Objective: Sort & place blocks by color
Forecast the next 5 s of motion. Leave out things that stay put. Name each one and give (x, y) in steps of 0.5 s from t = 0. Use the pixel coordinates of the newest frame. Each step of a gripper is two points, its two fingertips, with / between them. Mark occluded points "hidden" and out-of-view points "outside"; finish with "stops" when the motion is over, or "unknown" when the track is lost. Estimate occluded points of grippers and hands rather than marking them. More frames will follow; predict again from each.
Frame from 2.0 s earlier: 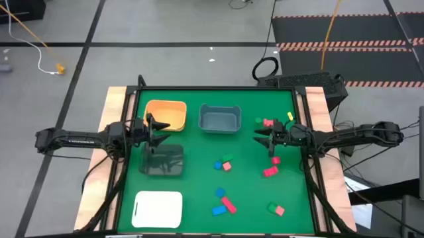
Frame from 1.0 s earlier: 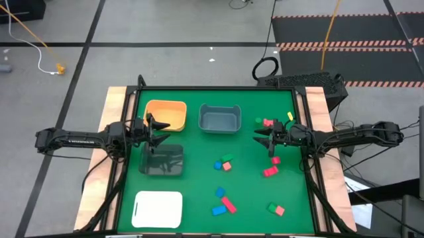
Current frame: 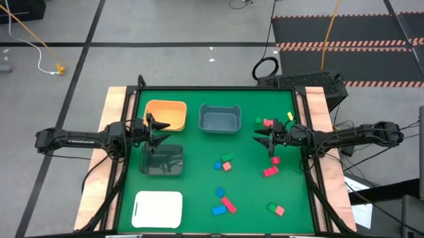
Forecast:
robot's right gripper: (254, 139)/(255, 133) (254, 139)/(255, 133) (254, 136)/(255, 130) (254, 132)/(256, 127) (253, 127)/(255, 122) (252, 121)/(257, 114) (255, 116)/(263, 111) (254, 118)/(263, 113) (253, 120)/(262, 114) (254, 122)/(260, 117) (250, 120)/(253, 117)

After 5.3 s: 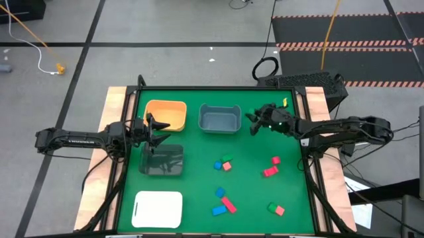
green cylinder block: (252, 114) (237, 118) (234, 119) (230, 117) (227, 115) stops
robot's left gripper: (171, 126)/(171, 135) (171, 126)/(171, 135) (171, 126)/(171, 135) (170, 125)/(170, 134) (165, 120)/(164, 128) (163, 114)/(162, 120) (165, 116)/(163, 121) (166, 117)/(164, 122) (168, 119)/(167, 124) (186, 121)/(187, 129) (205, 134)/(207, 143)
robot's right gripper: (245, 112)/(248, 109) (234, 118)/(236, 115) (231, 120)/(234, 114) (231, 119)/(233, 113) (232, 117)/(234, 111) (234, 117)/(237, 111) (235, 117)/(237, 111) (235, 119)/(237, 112) (234, 119)/(237, 113) (234, 119)/(237, 112) (238, 111)/(243, 105)

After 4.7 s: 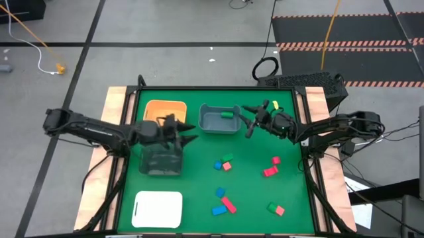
blue cube: (218, 165) (218, 165) (218, 165) (218, 165) (218, 165) (218, 165) (218, 165) (218, 164) (218, 163) (217, 154) (201, 132)
robot's left gripper: (196, 127)/(199, 136) (207, 139)/(210, 147) (217, 153)/(220, 162) (216, 154)/(222, 162) (213, 159)/(219, 165) (213, 160)/(222, 168) (214, 162)/(223, 170) (214, 161)/(222, 169) (215, 161)/(218, 166) (215, 153)/(218, 158) (198, 127)/(202, 132)

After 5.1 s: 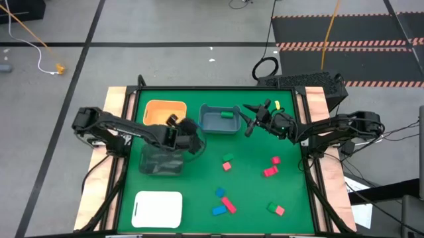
blue cube: (197, 128) hidden hidden hidden hidden (176, 123) stops
robot's left gripper: (191, 123)/(195, 127) (167, 113)/(173, 115) (172, 115)/(177, 117) (172, 115)/(180, 118) (184, 112)/(191, 117) (206, 134)/(212, 143) (217, 152)/(221, 163) (225, 159)/(228, 171) (226, 162)/(229, 174) (224, 163)/(227, 174) (226, 165)/(227, 169)

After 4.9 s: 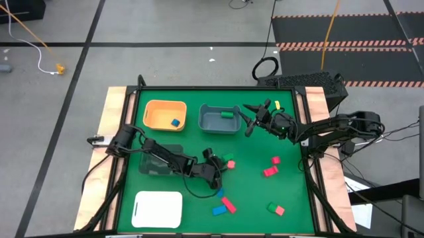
pink-red cube: (231, 165) (232, 165) (233, 164) (233, 163) (233, 162) (231, 162) (215, 153) (193, 142) hidden hidden hidden
robot's left gripper: (225, 164)/(227, 169) (226, 164)/(227, 166) (231, 158)/(234, 170) (233, 158)/(236, 170) (232, 160)/(234, 166) (234, 161)/(235, 167) (211, 150)/(214, 157) (184, 152)/(185, 155) (186, 136)/(192, 141) (190, 129)/(197, 135) (189, 133)/(196, 139)

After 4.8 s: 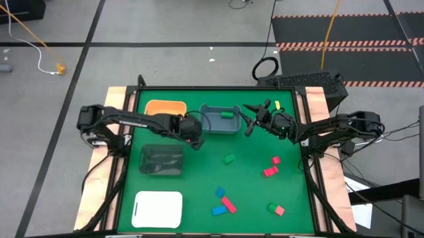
pink-red cube: hidden hidden hidden hidden hidden (185, 151) hidden hidden hidden (167, 166) (167, 166)
robot's left gripper: (189, 131)/(197, 137) (187, 135)/(195, 141) (188, 136)/(194, 142) (190, 137)/(194, 141) (197, 135)/(200, 139) (191, 142)/(194, 147) (169, 157)/(173, 161) (164, 159)/(170, 164) (168, 155)/(175, 161) (192, 144)/(198, 152) (213, 147)/(220, 157)

